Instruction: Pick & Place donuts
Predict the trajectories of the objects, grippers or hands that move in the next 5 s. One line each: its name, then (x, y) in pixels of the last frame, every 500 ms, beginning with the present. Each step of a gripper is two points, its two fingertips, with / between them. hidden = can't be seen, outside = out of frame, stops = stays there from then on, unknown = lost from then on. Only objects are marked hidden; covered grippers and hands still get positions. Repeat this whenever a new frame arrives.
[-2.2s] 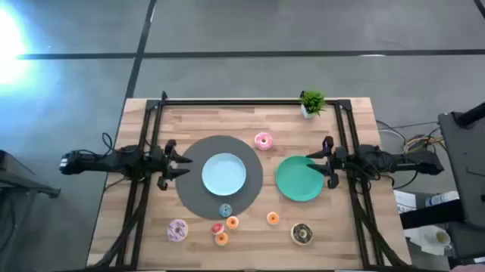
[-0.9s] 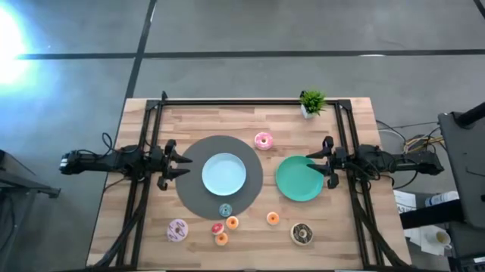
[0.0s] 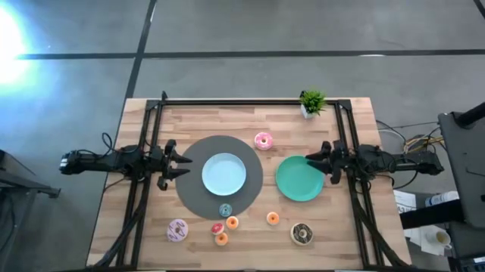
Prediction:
robot's right gripper: (307, 162)/(305, 158) (310, 150)/(307, 150) (304, 154)/(303, 156) (302, 177)/(305, 176) (310, 199)/(312, 195) (313, 215)/(317, 208) (307, 230)/(310, 219) (300, 230)/(303, 220) (305, 232)/(308, 219) (300, 228)/(303, 217) (300, 229)/(302, 222)

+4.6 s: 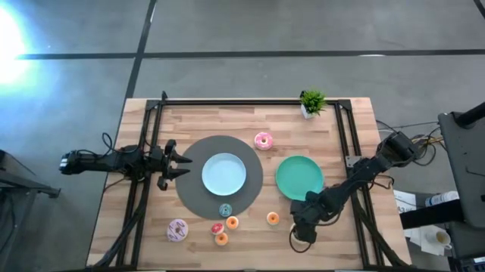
chocolate donut: (301, 233) (301, 233) (296, 209) (299, 195) (302, 181) (305, 169) stops
pink donut: (264, 141) (264, 141) (264, 141) (264, 141) (264, 141) (264, 141) (264, 141) (264, 141) (265, 140) (280, 158) (288, 171)
robot's right gripper: (301, 228)/(303, 217) (301, 228)/(302, 224) (299, 206)/(299, 205) (308, 172)/(308, 172) (307, 168)/(312, 167) (285, 157)/(292, 149) (267, 139)/(276, 135) (263, 143)/(271, 139) (268, 139)/(269, 138) (283, 147)/(283, 147) (290, 170)/(290, 170)

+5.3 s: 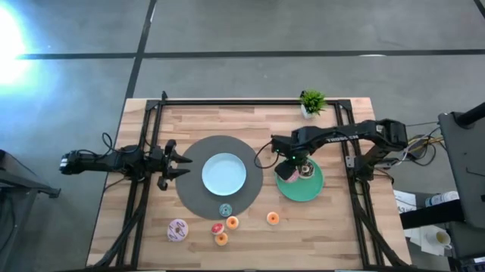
purple donut: (177, 230) (177, 230) (177, 230) (177, 230) (177, 230) (177, 230) (177, 230) (178, 231) (178, 232) (189, 213) (224, 185)
robot's left gripper: (192, 164)/(190, 171) (192, 164)/(190, 171) (187, 156)/(183, 157) (183, 162)/(183, 164) (176, 185)/(176, 190) (172, 217)/(170, 225) (175, 220)/(174, 228) (177, 225)/(177, 232) (179, 224)/(179, 230) (190, 209)/(190, 209) (226, 176)/(226, 176)
robot's right gripper: (289, 171)/(293, 167) (263, 171)/(266, 162) (260, 168)/(264, 160) (261, 174)/(267, 167) (271, 183)/(276, 174) (276, 183)/(279, 173) (275, 182)/(279, 171) (275, 182)/(278, 171) (275, 181)/(278, 171) (270, 190)/(273, 183) (252, 189)/(255, 184)

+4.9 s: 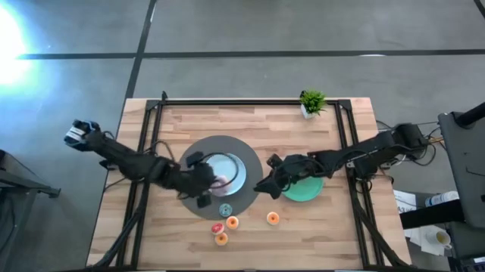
purple donut: (220, 186) (243, 182) (251, 184) (251, 181) (287, 175) (302, 184) (304, 187) stops
robot's left gripper: (219, 178)/(219, 178) (242, 176)/(242, 176) (249, 176)/(249, 176) (247, 171)/(249, 177) (234, 169)/(235, 179) (229, 170)/(231, 180) (226, 170)/(228, 179) (219, 177)/(220, 186) (226, 199)/(226, 208) (230, 204)/(227, 212) (229, 203)/(227, 209)
robot's right gripper: (253, 189)/(256, 185) (249, 184)/(254, 178) (251, 183)/(255, 178) (254, 183)/(255, 182) (285, 177)/(286, 177) (304, 190)/(305, 190) (306, 192)/(309, 189) (311, 178)/(316, 172) (304, 173)/(309, 166) stops

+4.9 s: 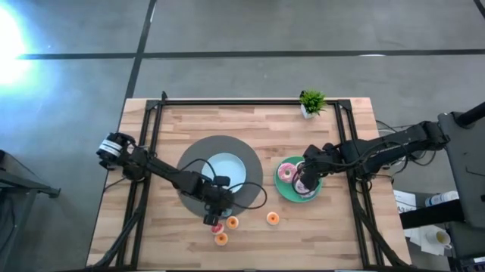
small blue donut: (225, 210) (225, 210) (224, 200) (220, 161) (218, 160) (217, 160) (217, 160) (217, 160) (217, 160) (217, 160) hidden
small orange donut: (273, 218) (273, 218) (273, 218) (273, 218) (273, 218) (273, 218) (273, 218) (270, 214) (257, 194) (249, 160) (243, 147)
robot's left gripper: (229, 203)/(227, 210) (228, 205)/(227, 209) (228, 200)/(228, 200) (220, 157)/(220, 157) (216, 154)/(218, 161) (214, 170)/(214, 179) (213, 172)/(213, 181) (211, 172)/(210, 181) (212, 172)/(212, 180) (222, 155)/(225, 164) (234, 149)/(238, 157)
robot's right gripper: (305, 172)/(310, 166) (305, 172)/(310, 166) (305, 171)/(310, 165) (299, 173)/(304, 167) (283, 191)/(285, 184) (283, 223)/(280, 213) (276, 231)/(273, 221) (274, 228)/(273, 220) (263, 208)/(263, 208) (248, 158)/(248, 158) (239, 144)/(239, 144)

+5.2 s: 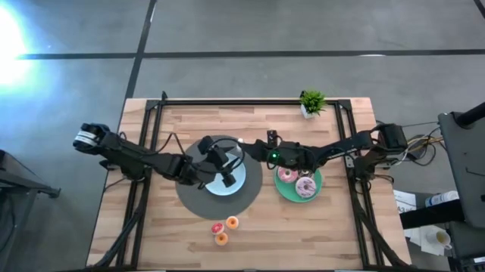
small orange donut: (240, 144) (240, 144) (240, 145) (226, 152) (210, 175) stops
robot's left gripper: (233, 147)/(238, 155) (234, 143)/(240, 150) (237, 146)/(238, 146) (226, 150)/(226, 150) (208, 173)/(208, 173) (208, 172)/(208, 173) (209, 170)/(208, 176) (201, 179)/(201, 186) (195, 190)/(196, 197) (183, 195)/(184, 202) (181, 191)/(182, 198)
robot's right gripper: (239, 144)/(239, 144) (238, 143)/(238, 143) (239, 143)/(239, 144) (240, 151)/(244, 152) (262, 145)/(268, 144) (260, 146)/(267, 145) (260, 148)/(266, 146) (258, 188)/(262, 182) (244, 228)/(239, 218) (221, 228)/(218, 218) (221, 234)/(217, 224)

